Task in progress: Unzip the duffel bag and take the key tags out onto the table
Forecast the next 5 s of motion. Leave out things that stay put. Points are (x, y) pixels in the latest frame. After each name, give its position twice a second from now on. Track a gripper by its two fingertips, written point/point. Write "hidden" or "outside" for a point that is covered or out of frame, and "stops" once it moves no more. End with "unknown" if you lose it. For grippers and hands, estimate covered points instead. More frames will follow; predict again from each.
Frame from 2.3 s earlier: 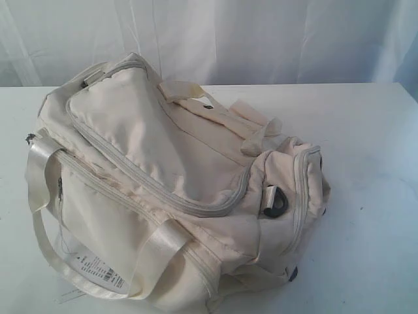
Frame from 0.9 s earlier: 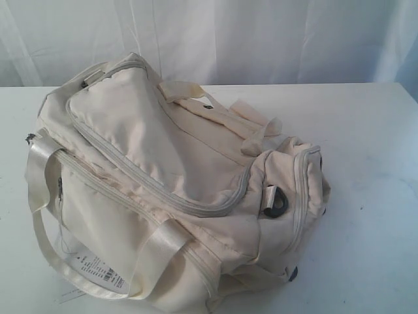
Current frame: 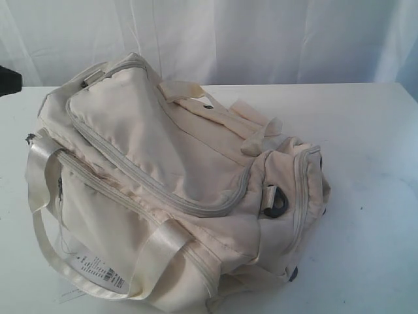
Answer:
beige duffel bag: (175, 185) (175, 185) (175, 185) (175, 185) (175, 185) (175, 185) (175, 185) (172, 195) (168, 207) (167, 216) (167, 220)
robot's left gripper: outside (60, 51)/(90, 47) (91, 91)/(114, 87) (54, 33)/(87, 34) (33, 60)/(64, 56) (29, 65)/(61, 62) (39, 83)/(69, 81) (57, 94)/(65, 94) (16, 124)/(25, 124) outside outside/(6, 70)
robot's right gripper: outside (322, 199)/(322, 199) (321, 188)/(321, 188) (321, 187)/(321, 187) (323, 186)/(323, 186) (332, 184)/(355, 186) (295, 191)/(328, 212) (282, 201)/(287, 204) (307, 169)/(312, 171) (308, 183)/(313, 184) (308, 176)/(313, 178)

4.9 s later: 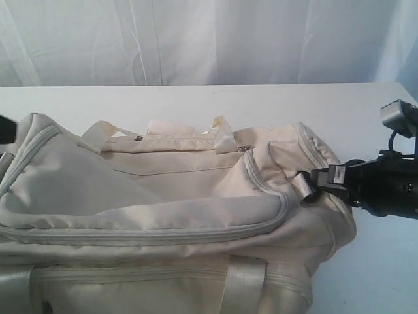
robot's left gripper: outside (71, 60)/(79, 35) (203, 85)/(221, 69) (240, 126)/(261, 114) (234, 140)/(254, 131) (250, 130)/(269, 118) (249, 148)/(268, 137) (241, 152)/(261, 142) (241, 146)/(261, 136) (241, 158)/(261, 152) (240, 160)/(259, 156)
robot's right gripper: (307, 177)/(312, 179) (302, 176)/(324, 181) (284, 114)/(314, 127) (277, 165)/(282, 166) (281, 171)/(285, 172) (280, 172)/(285, 172) (280, 172)/(284, 173) (279, 173)/(283, 174) (273, 175)/(277, 175) (274, 174)/(278, 174) (274, 169)/(278, 169)

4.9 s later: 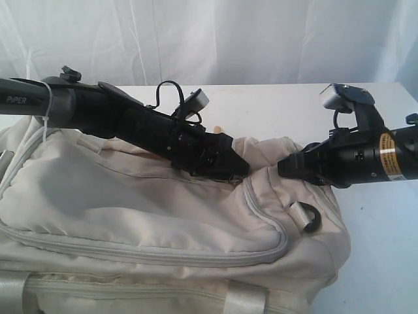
robot's left gripper: (239, 160)/(259, 155) (245, 163)/(252, 162) (245, 159)/(248, 159) (226, 135)/(230, 134) (240, 145)/(243, 144) (246, 151)/(247, 150) (253, 181)/(255, 181) (241, 182)/(243, 182) (239, 175)/(240, 175) (226, 172)/(249, 180) (234, 188)/(258, 192)
robot's right gripper: (274, 171)/(278, 171) (275, 169)/(279, 169) (278, 169)/(282, 169) (279, 168)/(283, 167) stops

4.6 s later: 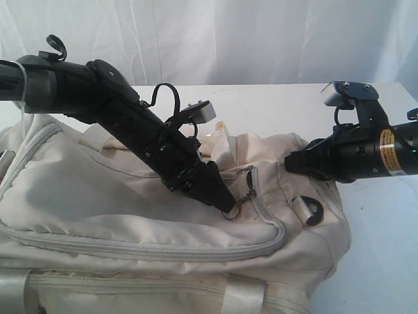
beige duffel bag: (165, 222) (166, 222) (166, 222) (166, 222) (166, 222) (167, 222) (168, 223) (170, 222) (173, 218) (181, 212) (184, 209)
robot's left gripper: (226, 172)/(250, 180) (237, 190)/(261, 192) (254, 195)/(268, 193) (246, 203)/(264, 206) (256, 201)/(270, 202) (256, 206)/(267, 208) (270, 219)/(276, 222) (267, 212)/(272, 214) (288, 178)/(291, 177) (345, 210)/(350, 209) (276, 235)/(281, 237)
robot's right gripper: (282, 166)/(286, 166) (281, 166)/(285, 166) (281, 166)/(285, 166) (281, 166)/(285, 165) (281, 166)/(285, 165) (281, 165)/(285, 165) (281, 165)/(285, 165) (285, 165)/(289, 165) (291, 154)/(295, 154) (305, 118)/(310, 118) (317, 116)/(322, 115)

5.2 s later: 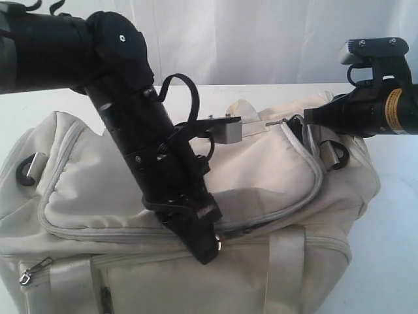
beige duffel bag: (184, 209) (184, 209) (182, 209) (182, 210) (175, 210) (170, 213) (172, 214) (173, 215) stops
robot's left gripper: (245, 226)/(248, 229) (156, 207)/(158, 209) (47, 177)/(50, 179) (14, 193)/(18, 195) outside outside outside (5, 218)/(8, 221) (6, 202)/(9, 205) (0, 188)/(3, 191) outside
robot's right gripper: (317, 116)/(322, 115) (317, 115)/(322, 115) (317, 115)/(322, 115) (317, 115)/(322, 115) (316, 105)/(321, 104) (307, 52)/(343, 45) (192, 131)/(216, 103) (98, 265)/(114, 204) (110, 224)/(118, 191) (113, 199)/(114, 197) (103, 196)/(104, 193)

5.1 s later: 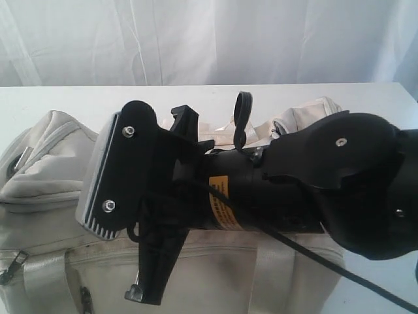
beige duffel bag: (174, 211) (174, 211) (174, 211) (174, 210) (174, 209) (173, 211) (173, 217) (172, 226) stops
robot's left gripper: outside (20, 114)/(24, 117) (49, 75)/(53, 78) (60, 54)/(64, 55) (61, 53)/(65, 54) (40, 35)/(44, 36) (53, 55)/(57, 57) outside outside outside outside
robot's right gripper: (102, 197)/(103, 194) (93, 209)/(94, 206) (86, 220)/(87, 217) (84, 216)/(85, 213) (80, 224)/(81, 221) (73, 236)/(73, 233) (60, 253)/(61, 249) (53, 281)/(53, 277) (71, 240)/(71, 237) (65, 257)/(78, 203) (58, 193)/(63, 180)

